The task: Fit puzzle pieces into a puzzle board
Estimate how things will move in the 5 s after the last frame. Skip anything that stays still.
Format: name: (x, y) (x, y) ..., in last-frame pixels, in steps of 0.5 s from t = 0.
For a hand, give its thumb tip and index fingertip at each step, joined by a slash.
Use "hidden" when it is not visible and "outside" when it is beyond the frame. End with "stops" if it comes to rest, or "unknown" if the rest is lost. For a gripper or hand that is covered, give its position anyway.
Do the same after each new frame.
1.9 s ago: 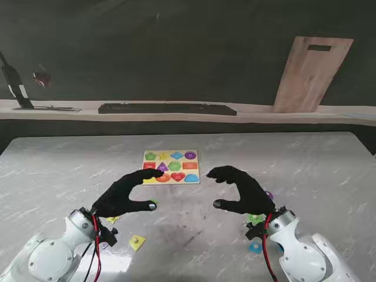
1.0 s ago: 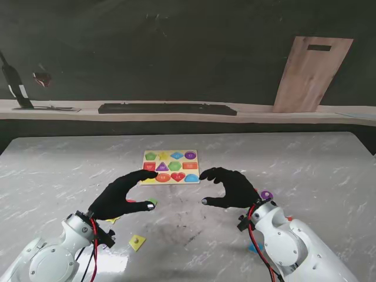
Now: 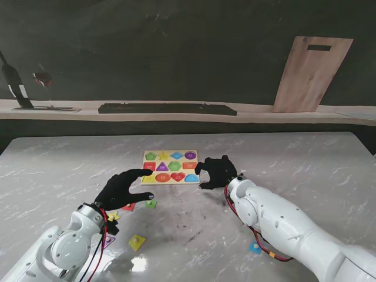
wooden shape puzzle board: (170, 167) (170, 167) (170, 167) (170, 167) (171, 167) (179, 170) (193, 179) (201, 191) (200, 199) (199, 202) (199, 204)
left hand: (153, 196)/(152, 172) (154, 182)/(155, 164) (154, 172)/(156, 157) (150, 176)/(152, 160) (152, 176)/(156, 162) (162, 179)/(166, 165) (177, 188)/(183, 174) (184, 202)/(192, 188) (182, 208)/(191, 195) (180, 211)/(189, 198) (179, 213)/(189, 199)
right hand: (199, 186)/(197, 173) (195, 185)/(193, 177) (196, 183)/(195, 178) (196, 184)/(196, 179) (197, 185)/(197, 180) (208, 187)/(207, 182) (224, 192)/(223, 187) (233, 207)/(231, 201) (230, 218)/(228, 212) (227, 222)/(224, 216) (224, 226)/(222, 220)

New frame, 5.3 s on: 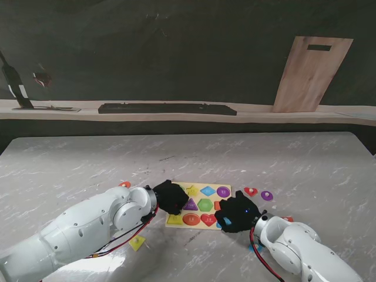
left hand: (179, 213)/(189, 199) (178, 214)/(187, 200) (177, 214)/(186, 199) (176, 213)/(185, 198) (178, 209)/(184, 196) (180, 206)/(182, 191) (178, 206)/(179, 186) (173, 208)/(173, 186) (174, 210)/(174, 185) (180, 211)/(180, 185) (179, 211)/(178, 185)
right hand: (223, 229)/(220, 222) (223, 227)/(221, 221) (222, 225)/(219, 218) (220, 223)/(217, 217) (217, 218)/(216, 211) (222, 218)/(220, 206) (233, 225)/(230, 209) (249, 237)/(243, 223) (260, 247)/(252, 234) (260, 250)/(253, 238) (258, 249)/(252, 241)

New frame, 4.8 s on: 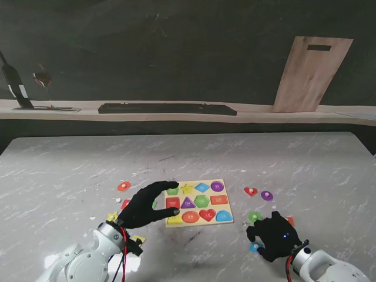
blue diamond piece: (256, 247) (256, 247) (257, 247) (256, 244) (253, 237) (241, 222) (223, 204) (210, 190) (204, 186) stops
right hand: (258, 250)/(252, 240) (258, 249)/(253, 242) (258, 248)/(254, 243) (257, 244)/(254, 240) (254, 237)/(252, 232) (241, 222)/(239, 217) (223, 204)/(221, 199) (212, 188)/(209, 184) (205, 185)/(202, 181) (203, 187)/(200, 182) (202, 188)/(199, 183)

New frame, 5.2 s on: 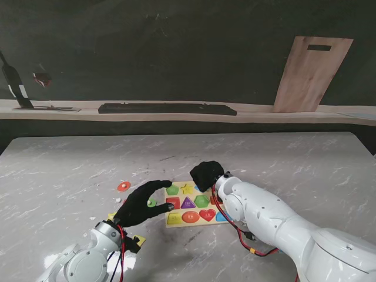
green hexagon piece: hidden hidden hidden hidden hidden (255, 218) (255, 218) (255, 218) (255, 218) (252, 216) (246, 211)
right hand: (201, 189)/(198, 184) (202, 189)/(199, 184) (201, 189)/(198, 184) (198, 190)/(197, 183) (207, 190)/(205, 181) (232, 195)/(230, 186) (255, 217)/(250, 206) (256, 218)/(251, 209) (256, 218)/(252, 211) (254, 216)/(250, 211) (247, 211)/(244, 207)

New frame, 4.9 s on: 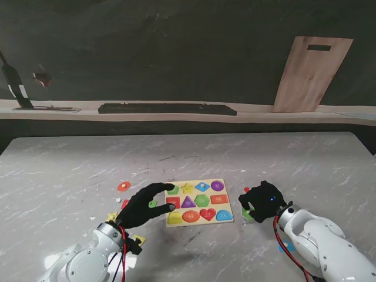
green hexagon piece: (249, 213) (228, 204) (205, 196) (203, 199) stops
right hand: (250, 213)/(247, 209) (229, 204)/(225, 200) (206, 195)/(203, 190) (204, 199)/(201, 193) (202, 200)/(199, 195) (202, 202)/(200, 196) (200, 203)/(200, 195) (200, 201)/(204, 193) (220, 206)/(223, 198) (262, 231)/(258, 221) (284, 244)/(273, 229)

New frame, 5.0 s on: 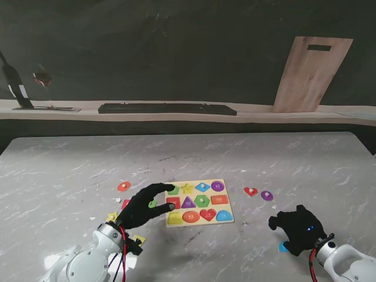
blue semicircle piece: (287, 247) (287, 247) (287, 247) (287, 246) (285, 244) (271, 230) (241, 213) (228, 212) (227, 213) stops
left hand: (175, 206)/(175, 187) (175, 206)/(175, 188) (176, 206)/(175, 188) (176, 206)/(175, 188) (176, 206)/(175, 188) (176, 206)/(175, 188) (175, 207)/(175, 188) (176, 211)/(176, 190) stops
right hand: (284, 244)/(273, 229) (285, 246)/(277, 235) (287, 247)/(281, 241) (287, 246)/(283, 242) (284, 244)/(280, 240) (271, 230)/(267, 226) (240, 213)/(237, 210) (227, 211)/(223, 208) (225, 213)/(221, 209) (224, 216)/(220, 211) (223, 218)/(219, 212)

